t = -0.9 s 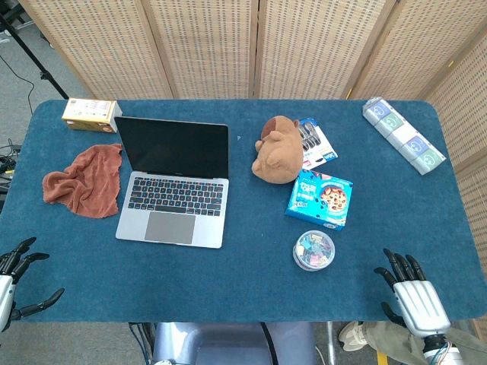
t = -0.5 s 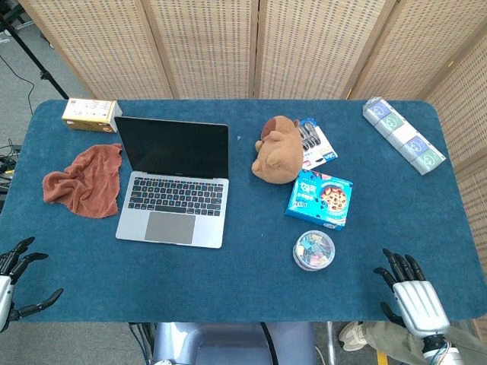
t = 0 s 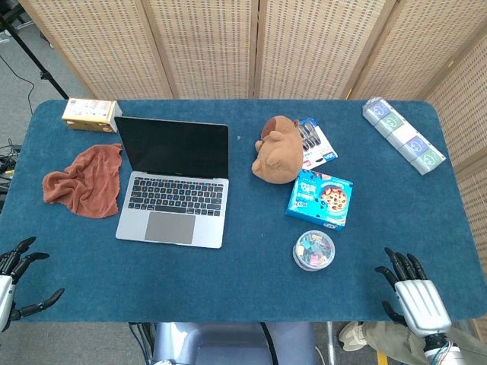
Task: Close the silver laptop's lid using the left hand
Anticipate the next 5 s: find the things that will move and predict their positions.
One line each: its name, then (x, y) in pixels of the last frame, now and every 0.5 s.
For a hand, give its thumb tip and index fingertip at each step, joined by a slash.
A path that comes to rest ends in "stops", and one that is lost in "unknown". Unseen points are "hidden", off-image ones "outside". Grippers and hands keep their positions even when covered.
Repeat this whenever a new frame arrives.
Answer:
silver laptop: (174, 182) (174, 182) (174, 182) (174, 182) (174, 182) (174, 182) (174, 182) (174, 182) (174, 184) (174, 186) (174, 193)
left robot hand: (63, 290)/(49, 255) (69, 275)/(56, 240) (82, 213)/(72, 177) (110, 173)/(105, 138) (138, 158)/(134, 117) (157, 152)/(154, 111) (179, 148)/(176, 109) (181, 151)/(178, 116) (181, 153)/(175, 127) (180, 155)/(172, 134) (183, 163)/(174, 143)
right robot hand: (384, 302)/(376, 269) (387, 300)/(380, 267) (386, 300)/(378, 268) (387, 301)/(380, 268) (394, 302)/(388, 269) (398, 302)/(392, 268) (402, 300)/(397, 267) (400, 301)/(394, 268) (400, 302)/(395, 268) stops

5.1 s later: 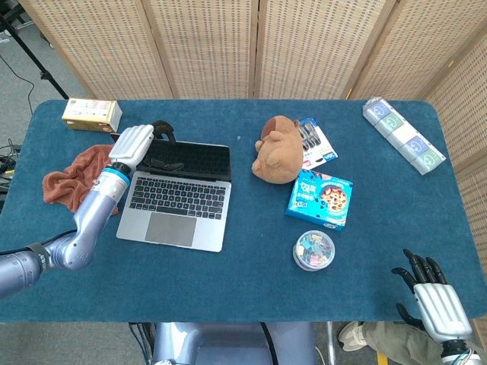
silver laptop: (174, 194) (174, 202) (174, 209) stops
left robot hand: (183, 165)/(174, 144) (185, 180)/(176, 162) (185, 200)/(176, 180) (179, 222)/(172, 201) (179, 240)/(173, 220) (177, 249)/(171, 231) (176, 255)/(170, 238) (174, 252)/(168, 234) (165, 230)/(159, 205) (116, 244)/(105, 215) (70, 270)/(52, 240)
right robot hand: (397, 304)/(392, 271) (397, 305)/(391, 271) (395, 306)/(389, 272) (394, 308)/(387, 274) (395, 310)/(387, 277) (398, 314)/(390, 280) (399, 316)/(392, 282) (399, 316)/(392, 282) (399, 316)/(391, 282) (402, 310)/(395, 277) (405, 299)/(400, 266)

